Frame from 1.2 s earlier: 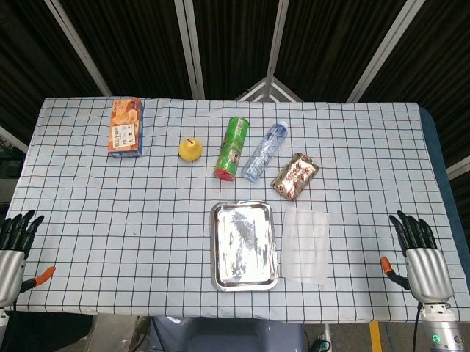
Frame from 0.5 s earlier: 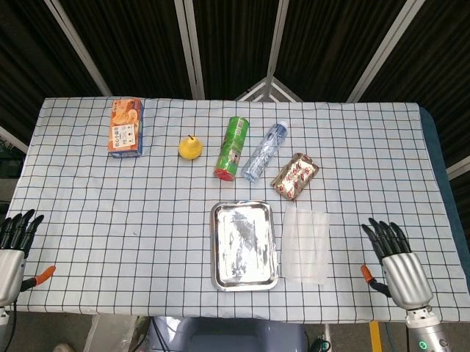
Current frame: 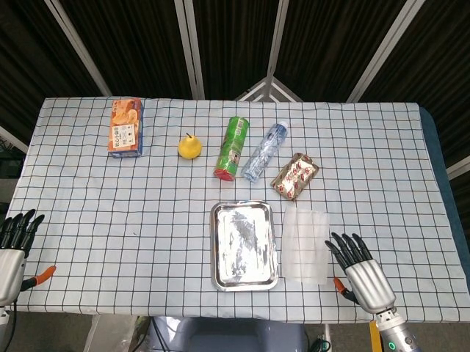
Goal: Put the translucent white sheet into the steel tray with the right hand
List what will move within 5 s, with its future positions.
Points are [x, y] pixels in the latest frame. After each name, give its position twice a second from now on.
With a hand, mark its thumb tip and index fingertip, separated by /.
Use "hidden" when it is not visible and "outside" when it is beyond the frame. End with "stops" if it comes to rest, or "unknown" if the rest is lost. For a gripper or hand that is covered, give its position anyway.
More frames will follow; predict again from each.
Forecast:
translucent white sheet: [305, 246] [305, 246] [306, 245] [306, 245] [306, 245] [305, 241] [306, 238] [306, 238] [304, 238] [294, 233] [262, 235]
right hand: [335, 278]/[326, 241] [314, 293]/[301, 260] [313, 287]/[302, 255] [316, 285]/[306, 254] [318, 286]/[307, 254] [320, 279]/[310, 248] [324, 275]/[314, 244] [325, 274]/[317, 249] [316, 267]/[313, 258] [304, 250]/[303, 245] [266, 238]/[265, 234]

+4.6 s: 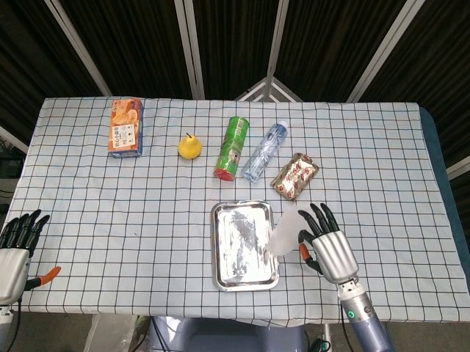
translucent white sheet: [292, 232] [254, 236] [227, 231] [228, 234] [246, 229] [251, 235] [247, 243] [238, 248] [238, 249] [242, 246] [242, 245]
left hand: [60, 267]/[49, 216] [60, 267]/[49, 216] [60, 267]/[50, 216] [60, 268]/[51, 216] [60, 268]/[51, 216] [54, 266]/[43, 215] [49, 265]/[36, 214] stops
right hand: [301, 246]/[300, 241] [258, 236]/[256, 232] [236, 229]/[233, 226] [235, 241]/[234, 238] [252, 253]/[250, 249] [256, 263]/[254, 260] [254, 271]/[251, 268] [249, 274]/[247, 271] [250, 274]/[248, 272] [257, 271]/[254, 268] [260, 267]/[257, 265]

